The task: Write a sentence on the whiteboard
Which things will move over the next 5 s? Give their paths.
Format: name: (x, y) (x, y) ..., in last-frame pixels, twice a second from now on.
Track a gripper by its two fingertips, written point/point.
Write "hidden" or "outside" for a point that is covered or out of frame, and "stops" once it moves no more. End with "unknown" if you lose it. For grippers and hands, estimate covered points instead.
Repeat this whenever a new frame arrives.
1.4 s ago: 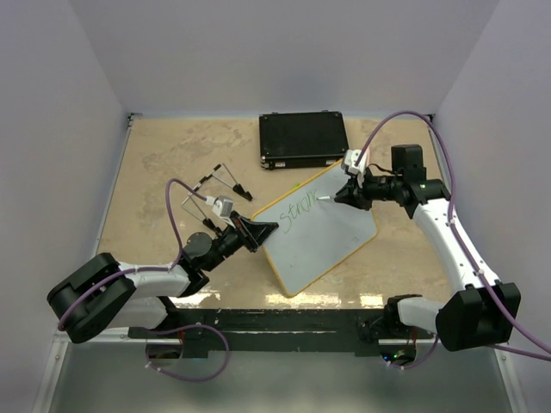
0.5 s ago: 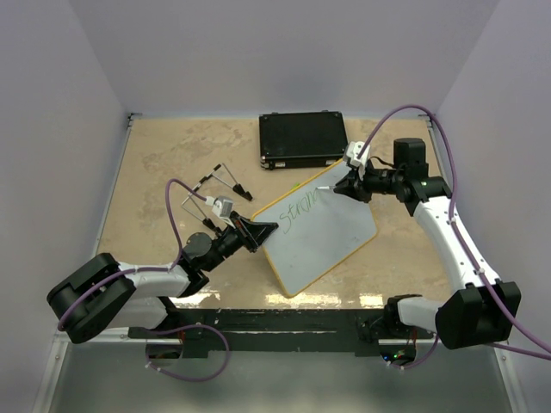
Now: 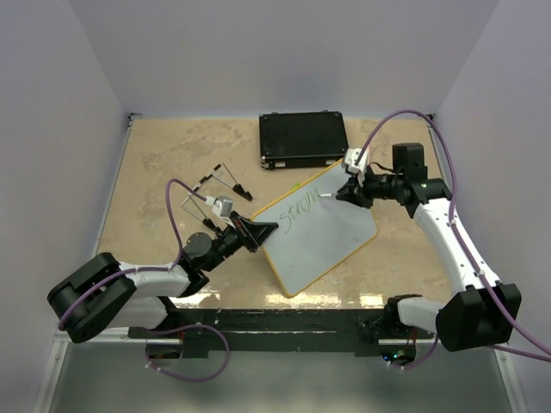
white marker pen: (333, 195) (332, 199) (332, 202) (333, 196) (340, 193) (349, 189) (354, 190) (356, 191) (348, 189) stops
robot's right gripper: (338, 195)/(339, 192) (341, 210)/(341, 207) (337, 209)/(338, 207) (339, 193)/(340, 190) (345, 193)/(346, 191) (356, 189)/(357, 186) (365, 188)/(366, 186) (364, 193)/(364, 190) (351, 189)/(352, 187) stops

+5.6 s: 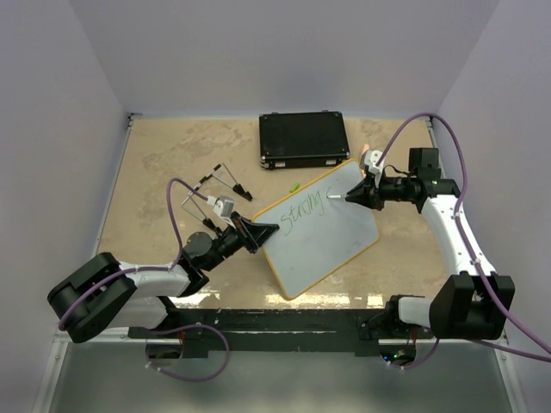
white marker pen: (342, 197) (345, 194) (346, 192) (346, 190) (347, 189) (349, 187) (349, 185) (350, 182) (351, 180) (350, 180) (351, 184)
robot's right gripper: (347, 197)/(348, 194) (350, 195)/(351, 192) (351, 189)/(352, 187) (351, 190)/(352, 188) (354, 193)/(355, 191) (354, 189)/(355, 186) (354, 186)/(355, 184) (355, 182)/(356, 179) (355, 183)/(356, 181) (354, 179)/(356, 176) (355, 183)/(356, 181)

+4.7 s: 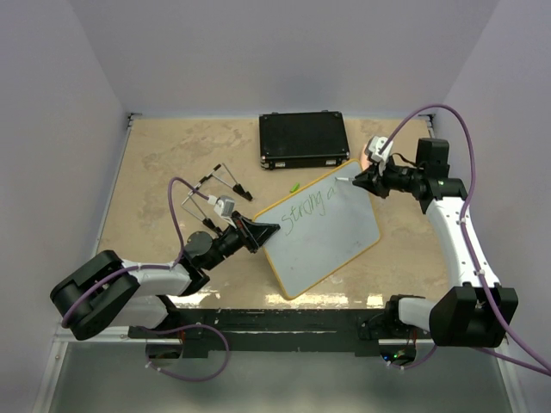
white marker pen: (350, 180) (351, 188) (355, 194) (353, 193) (345, 203) (340, 215) (339, 218) (338, 223) (336, 229) (320, 234) (309, 237)
robot's left gripper: (278, 225)/(279, 226) (278, 225)/(279, 226) (278, 225)/(279, 226) (278, 225)/(279, 226) (281, 223)/(281, 224) (283, 223)/(283, 224) (281, 224)/(282, 225) (280, 224)/(280, 225) (281, 224)/(282, 224) (289, 220)/(290, 220) (290, 220)/(291, 220)
robot's right gripper: (355, 180)/(356, 178) (355, 189)/(356, 187) (359, 194)/(360, 191) (361, 181)/(362, 179) (350, 200)/(350, 197) (346, 216)/(347, 213) (346, 218)/(346, 215) (346, 220)/(346, 217) (342, 229)/(342, 226) (326, 230)/(326, 227) (312, 237)/(312, 234)

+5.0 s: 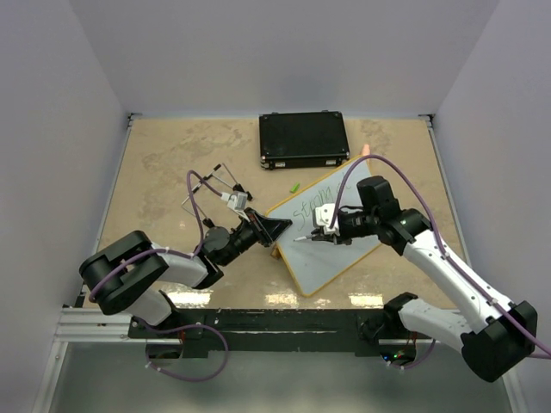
white marker pen: (309, 237) (308, 237) (310, 237) (310, 237) (310, 238) (316, 248) (316, 250) (313, 245) (313, 241) (316, 242) (319, 247)
robot's right gripper: (312, 237)/(312, 234) (311, 235)/(311, 233) (313, 236)/(312, 233) (313, 236)/(312, 233) (313, 237)/(313, 234) (318, 246)/(318, 243) (318, 248)/(318, 245) (316, 243)/(315, 240) (316, 240)/(316, 237) (319, 238)/(319, 235) (322, 245)/(322, 242)

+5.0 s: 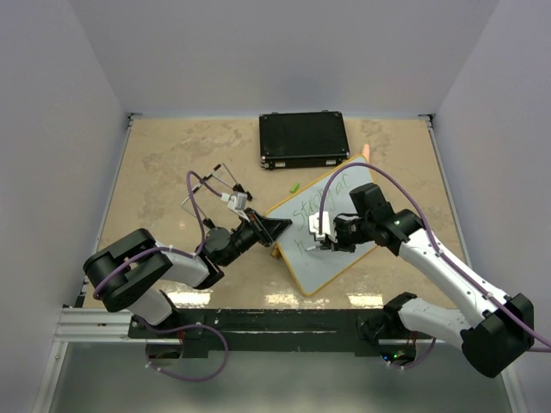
white marker pen: (319, 247) (320, 247) (321, 240) (323, 236) (324, 234) (323, 234) (321, 237) (318, 241) stops
robot's right gripper: (322, 245)/(322, 242) (323, 247)/(322, 244) (327, 236)/(327, 233) (326, 236)/(325, 233) (327, 234)/(327, 231) (327, 234)/(327, 231) (323, 239)/(323, 236) stops

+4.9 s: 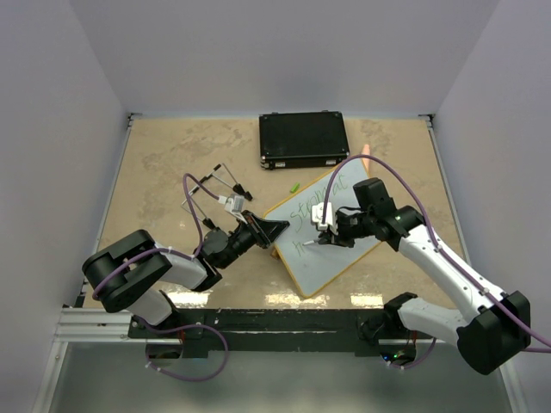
white marker pen: (317, 241) (319, 238) (319, 237) (318, 237) (318, 239) (318, 242) (319, 241) (321, 238) (322, 236) (324, 233) (324, 232)
robot's right gripper: (320, 240)/(320, 237) (322, 237)/(322, 234) (321, 237)/(322, 234) (321, 236)/(321, 233) (320, 237)/(320, 235) (321, 241)/(320, 238) (322, 240)/(322, 238) (325, 241)/(325, 238) (330, 235)/(330, 232) stops

